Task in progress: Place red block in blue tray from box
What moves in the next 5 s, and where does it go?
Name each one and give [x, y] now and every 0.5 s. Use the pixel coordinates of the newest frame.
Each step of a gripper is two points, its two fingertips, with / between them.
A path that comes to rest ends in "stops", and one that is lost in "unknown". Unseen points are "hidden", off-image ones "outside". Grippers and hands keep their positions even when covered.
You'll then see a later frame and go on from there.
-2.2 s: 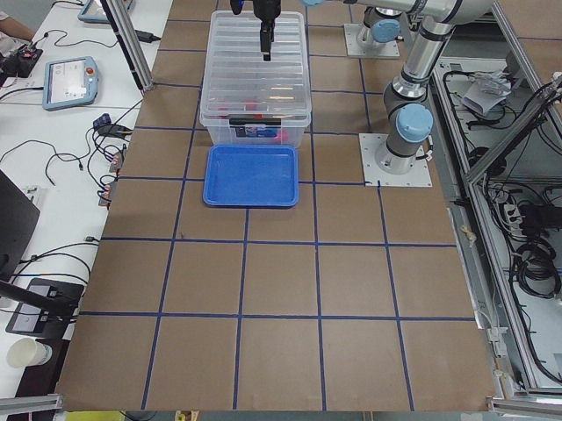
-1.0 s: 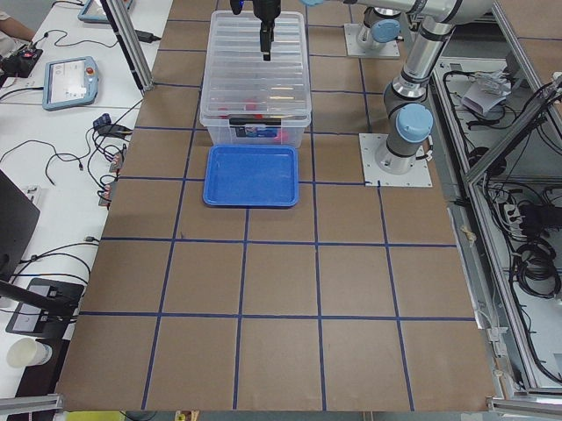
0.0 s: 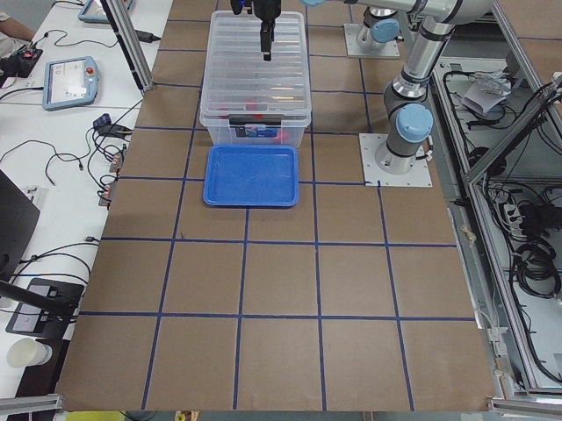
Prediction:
clear plastic box lid: [256, 61] [256, 61] [256, 61] [256, 61] [256, 55] [257, 49] [257, 42] [257, 35] [257, 30] stops
robot's left gripper: [268, 62]/[270, 44] [268, 62]/[271, 44] [268, 61]/[270, 44] [268, 61]/[271, 44] [268, 61]/[271, 44] [268, 62]/[271, 44] [266, 65]/[269, 48] [256, 73]/[261, 56] [252, 89]/[260, 72] [254, 105]/[264, 89] [258, 115]/[267, 99]
robot's right gripper: [250, 18]/[253, 6] [250, 20]/[253, 8] [250, 20]/[253, 8] [250, 18]/[254, 6] [250, 14]/[253, 2] [250, 8]/outside [250, 2]/outside outside outside stops

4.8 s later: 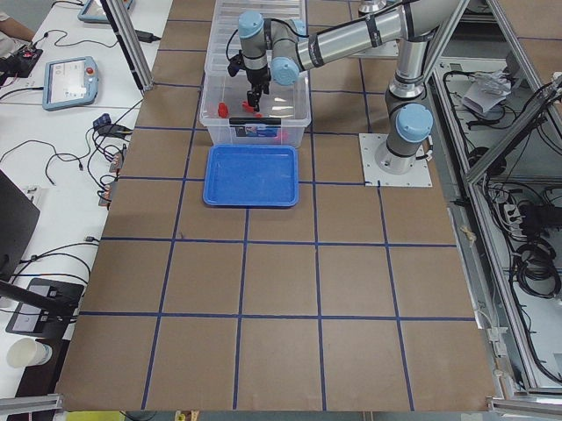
red block: [258, 118] hidden hidden hidden hidden hidden hidden [256, 118] [256, 111] [257, 97] [258, 122]
robot's left gripper: [257, 111]/[266, 95] [258, 121]/[267, 105] [256, 126]/[264, 110] [255, 130]/[263, 114] [256, 133]/[264, 117] [255, 133]/[263, 118] [255, 131]/[260, 122] [253, 125]/[256, 120] [251, 117]/[255, 111] [253, 103]/[256, 97] [255, 123]/[256, 115]

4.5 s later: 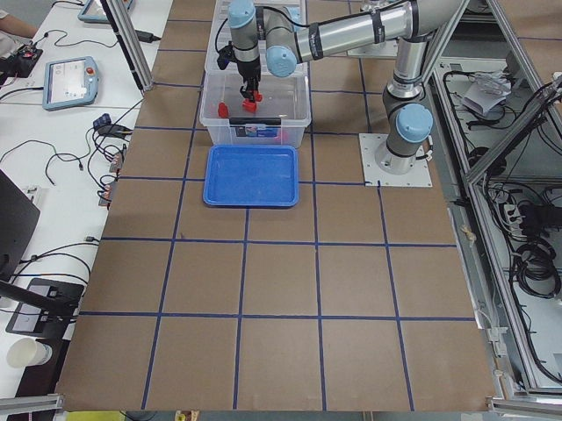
clear plastic box lid: [258, 27] [258, 27] [258, 27] [258, 27] [258, 27] [258, 27] [258, 30] [258, 35] [257, 41] [257, 49] [257, 54]
red block: [257, 96] [258, 123] [259, 150] [259, 170] [259, 172] stops
robot's left gripper: [253, 103]/[256, 97] [255, 125]/[257, 117] [253, 164]/[255, 156] [255, 176]/[257, 168] [256, 178]/[258, 169] [253, 171]/[257, 151] [256, 130]/[259, 109] [261, 77]/[262, 60] [265, 65]/[266, 49] stops
robot's right gripper: outside outside outside outside outside outside outside outside [258, 2]/outside [256, 8]/outside [256, 14]/[259, 1]

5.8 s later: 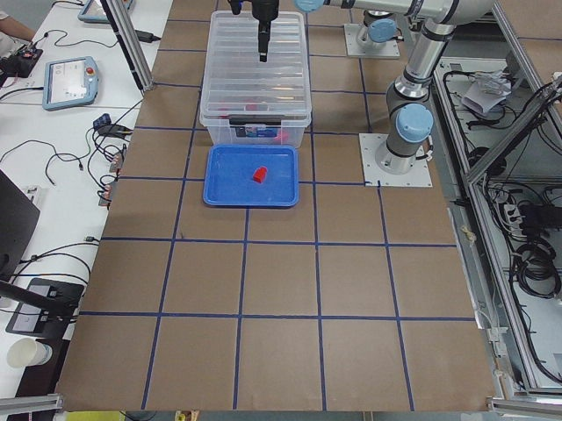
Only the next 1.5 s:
robot's right gripper: [256, 11]/outside outside outside outside

